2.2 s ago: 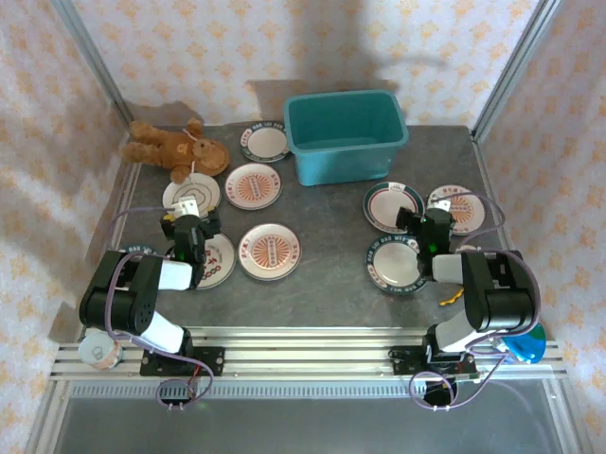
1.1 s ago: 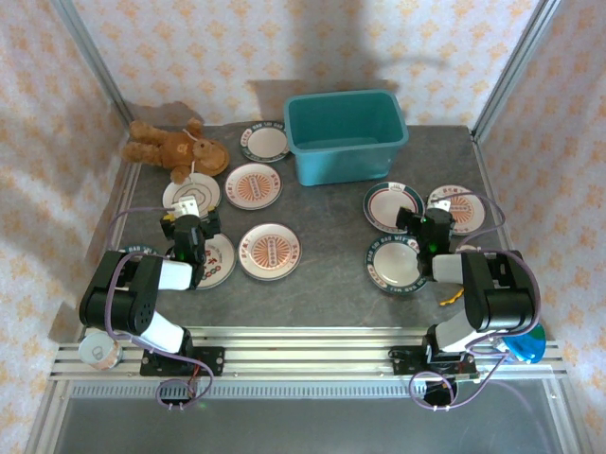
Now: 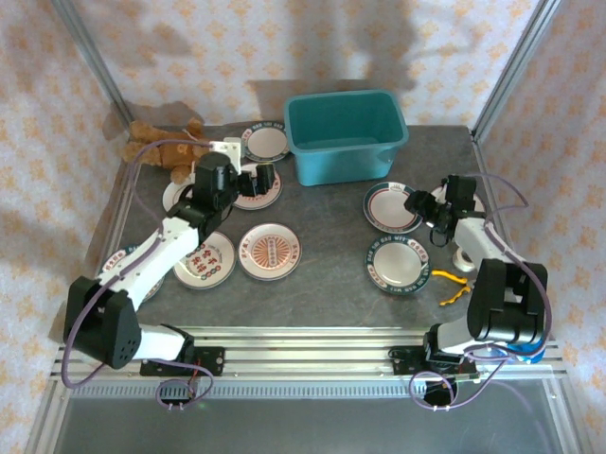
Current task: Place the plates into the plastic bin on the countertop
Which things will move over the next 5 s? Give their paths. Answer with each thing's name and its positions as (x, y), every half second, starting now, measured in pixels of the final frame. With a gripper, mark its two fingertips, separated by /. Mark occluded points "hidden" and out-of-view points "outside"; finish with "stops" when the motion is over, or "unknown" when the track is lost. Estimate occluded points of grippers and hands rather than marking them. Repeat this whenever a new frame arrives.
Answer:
teal plastic bin: (345, 138) (345, 138) (344, 137) (343, 135) (338, 134) (332, 138) (329, 147) (326, 158) (324, 169) stops
robot's left gripper: (233, 164)/(267, 166) (256, 141)/(289, 141) (264, 131)/(296, 125) (264, 137)/(295, 130) (254, 142)/(285, 134) (250, 141)/(281, 133) (245, 140)/(276, 132) (242, 151)/(273, 143) (248, 164)/(278, 157) (267, 173)/(296, 168) (281, 176)/(308, 171)
robot's right gripper: (411, 203)/(428, 215) (396, 182)/(412, 193) (359, 147)/(376, 161) (351, 139)/(369, 154) (351, 140)/(365, 150) (357, 147)/(368, 153) (361, 151)/(372, 155) (361, 157)/(371, 158) (360, 160)/(369, 160) (360, 161)/(369, 161) (353, 150)/(367, 150)

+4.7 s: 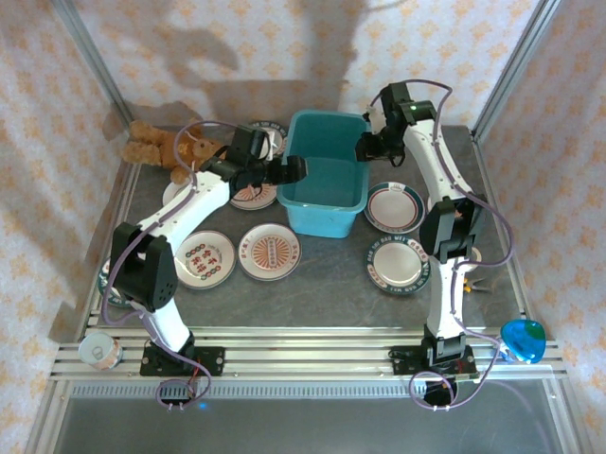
plate with green and red rings: (394, 207) (394, 207) (394, 207) (394, 207) (394, 207) (394, 207) (394, 207) (393, 205) (391, 203) (391, 199) (396, 192)
robot's left gripper: (274, 174)/(302, 170) (282, 178)/(309, 173) (268, 161)/(297, 157) (260, 151)/(290, 146) (261, 150)/(291, 146) (260, 151)/(290, 146) (260, 151)/(291, 146) (262, 148)/(291, 143) (262, 147)/(292, 141) (264, 147)/(293, 141) (270, 149)/(298, 143)
robot's right gripper: (360, 159)/(370, 158) (349, 146)/(363, 146) (363, 144)/(381, 148) (412, 188)/(426, 199) (414, 209)/(425, 218) (412, 218)/(423, 226) (412, 221)/(422, 228) (414, 221)/(420, 225) (415, 216)/(417, 218) (418, 209)/(418, 209) (422, 197)/(422, 197)

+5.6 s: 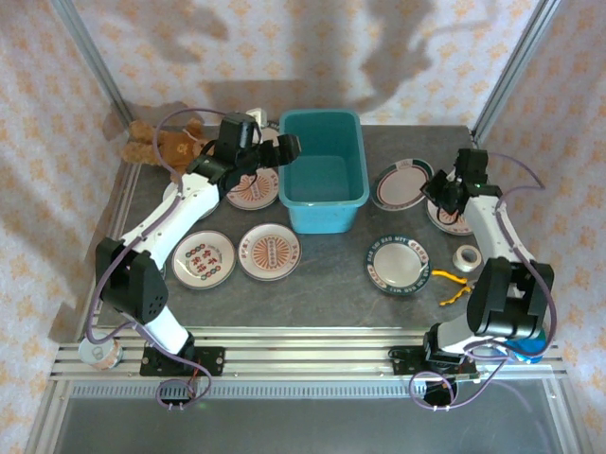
plate with green and red rings: (402, 184) (424, 143) (368, 130) (340, 136) (331, 139) (328, 145) (327, 150) (329, 155) (328, 160) (327, 164) (326, 170)
robot's left gripper: (264, 150)/(294, 144) (235, 150)/(261, 139) (235, 171)/(260, 165) (252, 190)/(276, 188) (270, 196)/(293, 196) (271, 194)/(294, 194) (276, 194)/(299, 195) (281, 193)/(304, 194) (246, 174)/(272, 172) (243, 175)/(270, 173) (242, 177)/(268, 174)
robot's right gripper: (428, 190)/(428, 191) (449, 158)/(449, 158) (398, 141)/(398, 141) (362, 146)/(362, 146) (360, 147)/(360, 148) (352, 153)/(352, 153) (348, 159)/(348, 160) (345, 167)/(345, 167) (340, 171)/(340, 171) (334, 176)/(335, 177) (332, 180)/(333, 182)

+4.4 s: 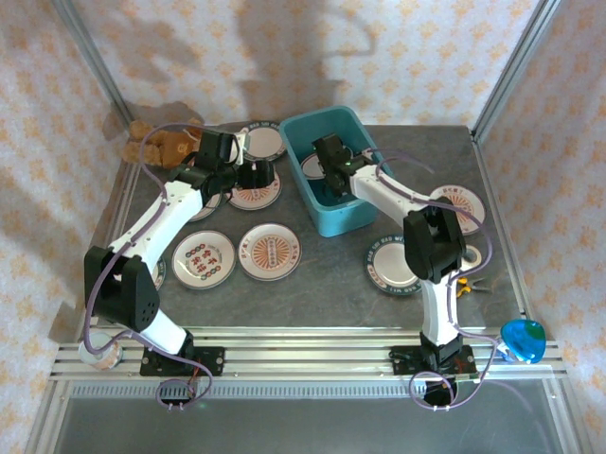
plate with green and red rings: (328, 163) (326, 169) (324, 176) stops
orange sunburst plate: (253, 186) (253, 186) (253, 186) (253, 186) (253, 186) (253, 186) (253, 186) (253, 186) (254, 184) (255, 177) (251, 147)
robot's left gripper: (243, 175)/(270, 173) (243, 177)/(269, 174) (239, 181)/(266, 177) (227, 189)/(252, 179) (228, 214)/(246, 196) (231, 213)/(245, 195) (235, 211)/(248, 195) (238, 207)/(246, 196) (240, 206)/(243, 202) (239, 192)/(239, 192) (234, 178)/(234, 178)
robot's right gripper: (336, 173)/(336, 173) (332, 180)/(332, 181) (328, 176)/(336, 189) (325, 152)/(343, 176) (335, 134)/(357, 152) (342, 140)/(365, 153) (344, 139)/(368, 152) (346, 139)/(369, 153) (347, 141)/(371, 155) (347, 142)/(371, 155) (344, 141)/(365, 154)

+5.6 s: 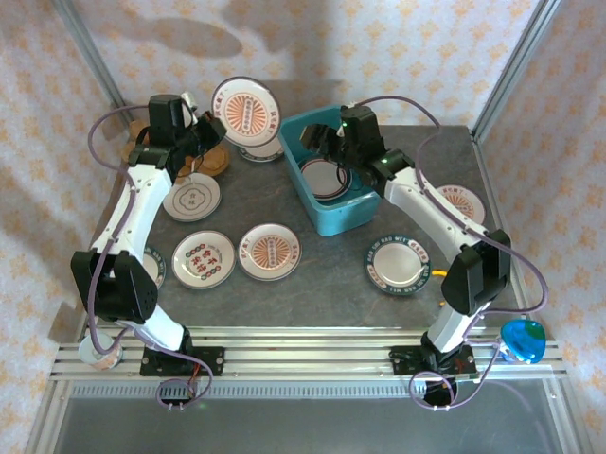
orange sunburst plate: (246, 112) (265, 102) (274, 102) (277, 101) (288, 109) (323, 124) (334, 147) (324, 154) (322, 163) (323, 171) (322, 175)
robot's left gripper: (222, 128)/(222, 127) (239, 117)/(239, 117) (248, 117)/(248, 117) (252, 121)/(252, 121) (251, 127)/(257, 118) (247, 128)/(258, 115) (245, 148)/(257, 136) (243, 161)/(256, 151) (241, 167)/(256, 157) (241, 170)/(255, 161) (240, 173)/(255, 164)
robot's right gripper: (306, 136)/(326, 145) (290, 128)/(306, 137) (291, 126)/(300, 133) (296, 127)/(299, 129) (304, 128)/(304, 128) (341, 149)/(341, 149) (349, 165)/(349, 165) (336, 172)/(336, 172) (332, 177)/(332, 177) (329, 183)/(329, 183) (326, 181)/(331, 191)

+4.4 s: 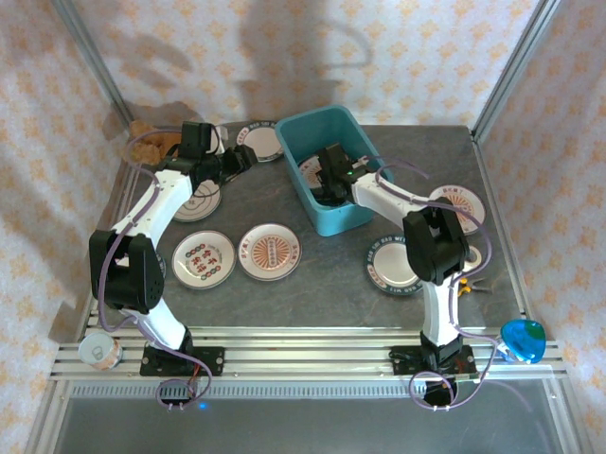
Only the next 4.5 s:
robot's left gripper: (241, 169)/(255, 160) (240, 173)/(255, 163) (240, 174)/(254, 165) (241, 177)/(255, 166) (246, 175)/(258, 160) (251, 164)/(262, 148) (255, 161)/(264, 145) (252, 163)/(260, 147) (252, 159)/(259, 144) (255, 159)/(257, 154)
robot's right gripper: (330, 183)/(330, 183) (327, 182)/(331, 189) (325, 169)/(337, 188) (326, 148)/(344, 171) (326, 132)/(350, 148) (342, 111)/(367, 120) (352, 117)/(375, 125) (346, 128)/(367, 135) (346, 130)/(365, 137) (347, 140)/(364, 146)

